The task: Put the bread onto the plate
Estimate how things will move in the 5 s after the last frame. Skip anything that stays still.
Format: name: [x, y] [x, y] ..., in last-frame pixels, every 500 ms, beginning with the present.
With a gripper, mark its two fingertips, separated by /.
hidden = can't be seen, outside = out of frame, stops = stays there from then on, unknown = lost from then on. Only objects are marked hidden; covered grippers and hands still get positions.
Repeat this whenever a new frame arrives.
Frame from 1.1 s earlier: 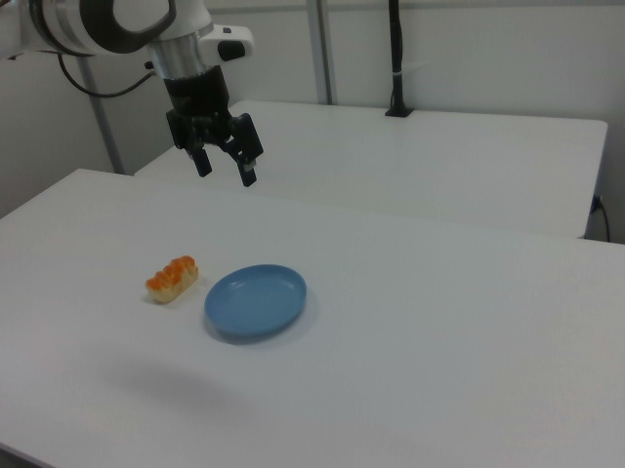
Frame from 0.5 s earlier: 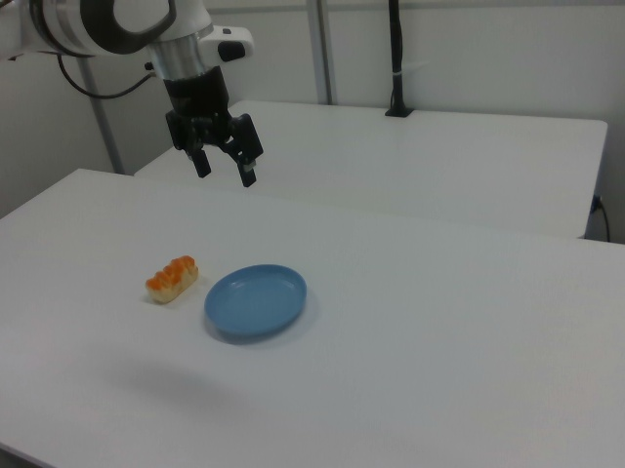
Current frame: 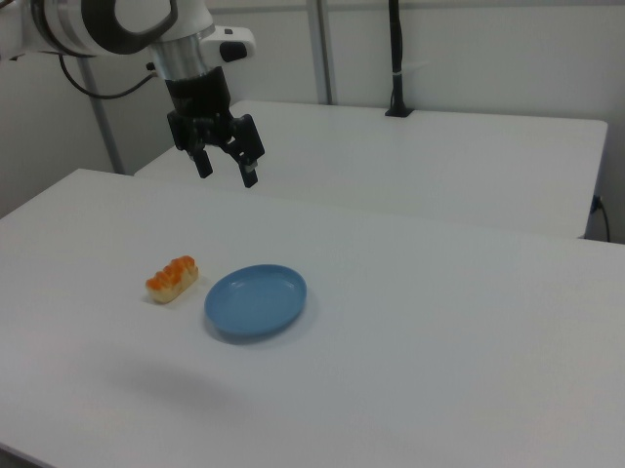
bread with orange top: [172, 279] [172, 279] [172, 279] [172, 279] [172, 279] [173, 280] [185, 276] [216, 264] [243, 266] [253, 284] [251, 292]
gripper: [251, 184]/[209, 176] [261, 178]/[213, 177] [239, 199]/[192, 199] [201, 226]/[160, 224] [169, 259]/[134, 254] [185, 270]/[154, 264] [192, 286]/[169, 282] [213, 252]/[193, 250] [264, 271]/[242, 269] [270, 290]/[242, 286] [276, 277]/[240, 272]

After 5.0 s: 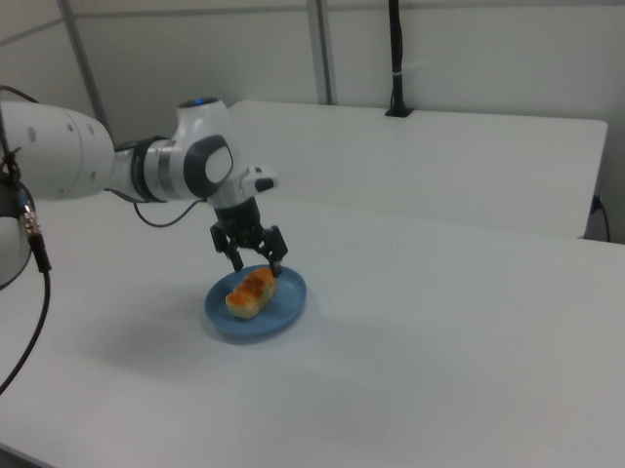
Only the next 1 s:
gripper: [276, 277]/[240, 272] [266, 208]/[232, 197] [266, 182]/[230, 167]

